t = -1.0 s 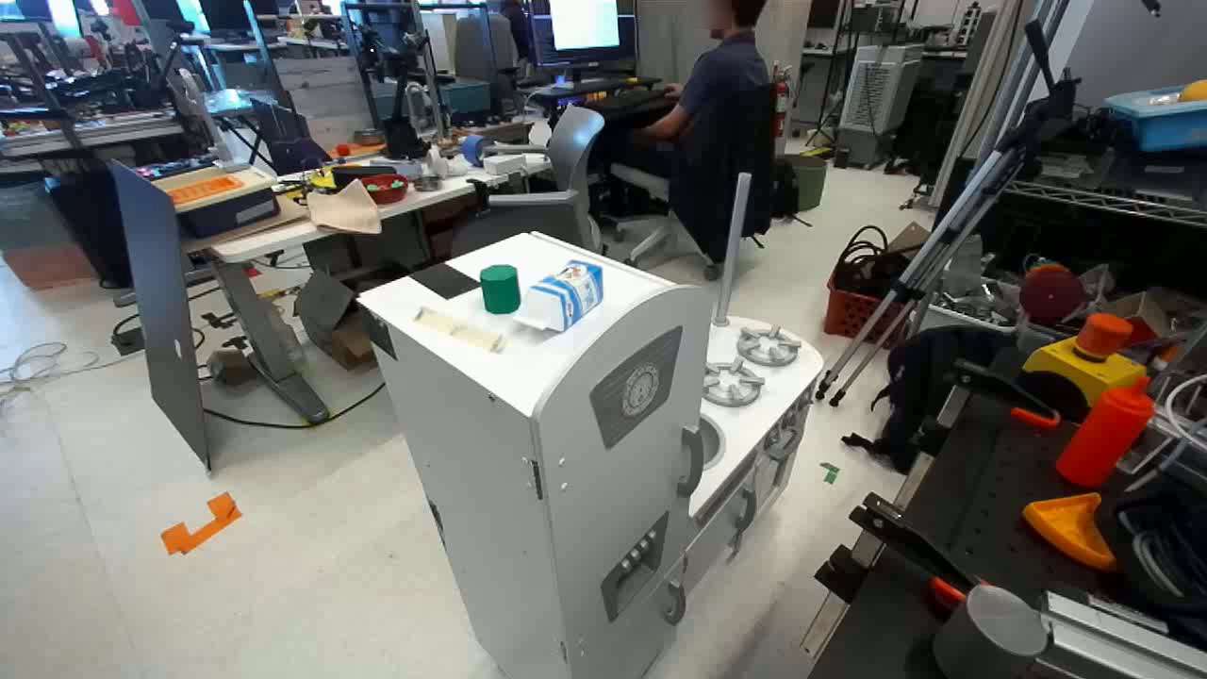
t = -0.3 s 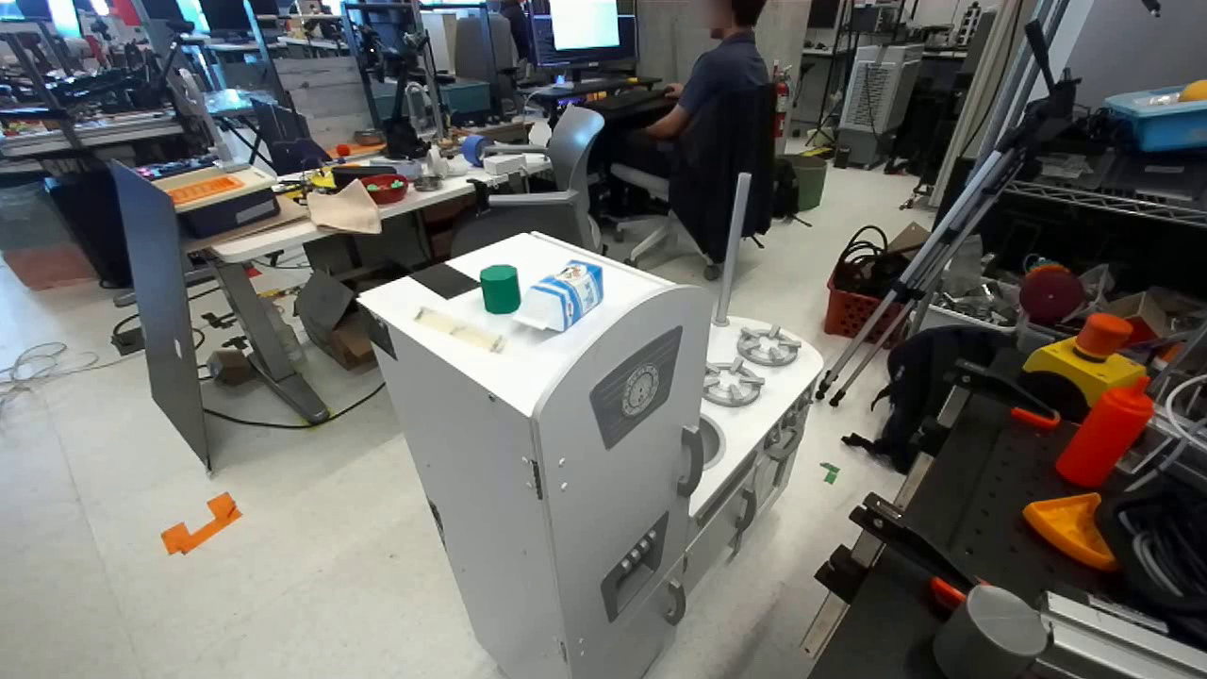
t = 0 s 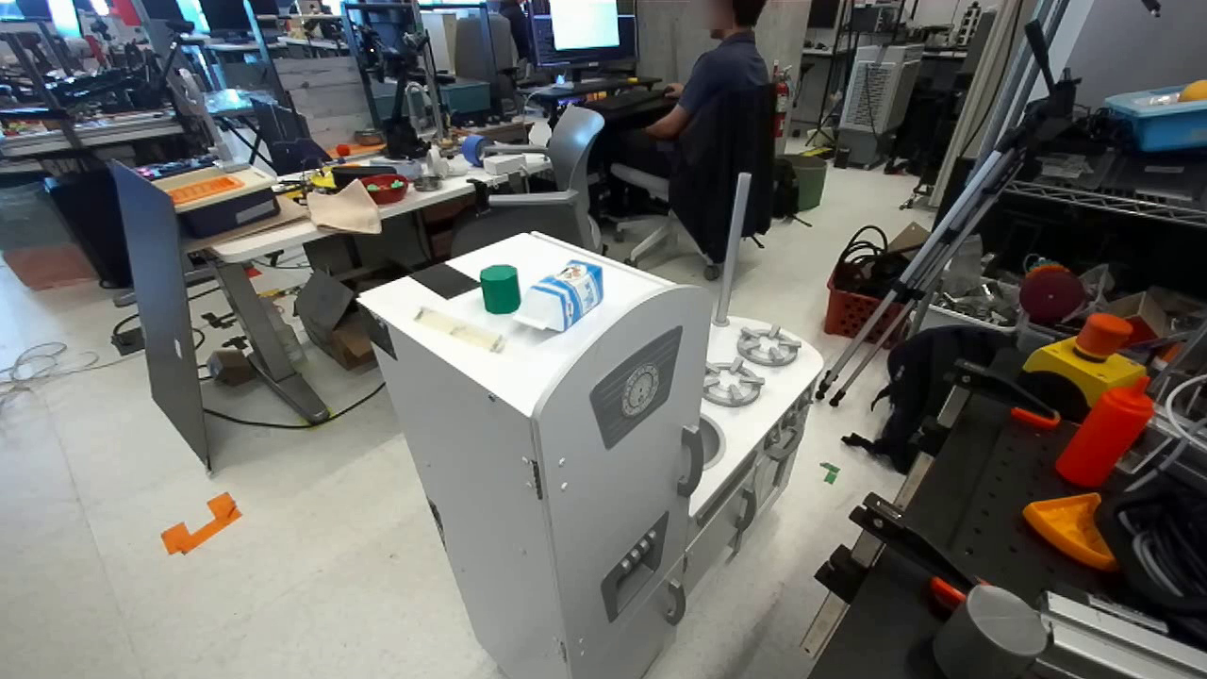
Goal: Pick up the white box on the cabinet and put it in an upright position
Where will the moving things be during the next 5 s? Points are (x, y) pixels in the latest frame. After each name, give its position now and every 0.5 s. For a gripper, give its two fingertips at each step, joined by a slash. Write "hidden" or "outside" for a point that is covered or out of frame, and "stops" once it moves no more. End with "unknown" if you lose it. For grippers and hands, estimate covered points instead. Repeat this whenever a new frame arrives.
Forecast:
white and blue milk carton: (562, 296) (562, 296) (562, 296) (562, 296) (562, 296) (562, 296) (564, 296) (569, 296) (586, 281) (607, 229) (623, 217)
gripper: outside (1053, 34)/(1021, 20) (881, 92)/(800, 61) (743, 137)/(651, 109) (660, 187)/(569, 160) (623, 242)/(538, 218) (617, 279)/(536, 259) (605, 304)/(544, 295) (604, 295)/(563, 293) (626, 239)/(584, 233) (653, 273)/(618, 262)

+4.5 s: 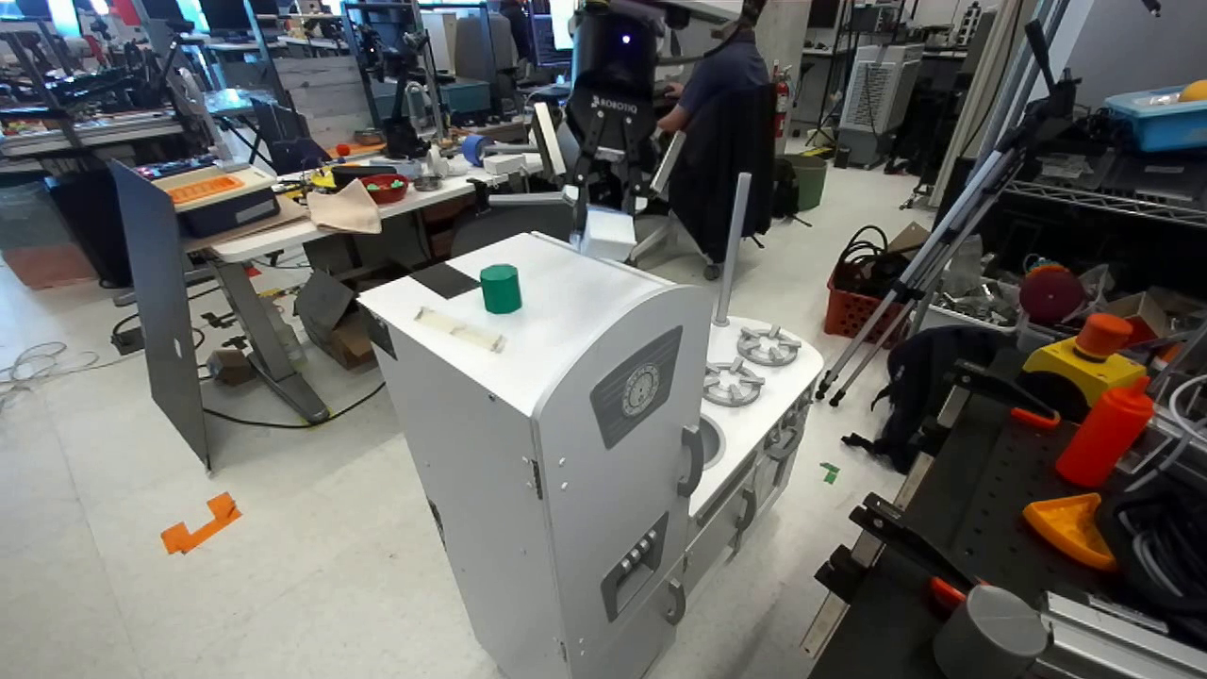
white and blue milk carton: (605, 230) (622, 218) (638, 206) (635, 159) (571, 166) (552, 173) (560, 200) (570, 227) (571, 243) (581, 251) (583, 251)
gripper: (624, 240)/(582, 234) (651, 270)/(615, 260) (683, 261)/(646, 244) (659, 167)/(618, 147) (587, 169)/(556, 160) (561, 171)/(535, 166) (566, 197)/(541, 193) (575, 222)/(551, 220) (577, 238)/(552, 237) (594, 244)/(557, 242) (617, 241)/(551, 237)

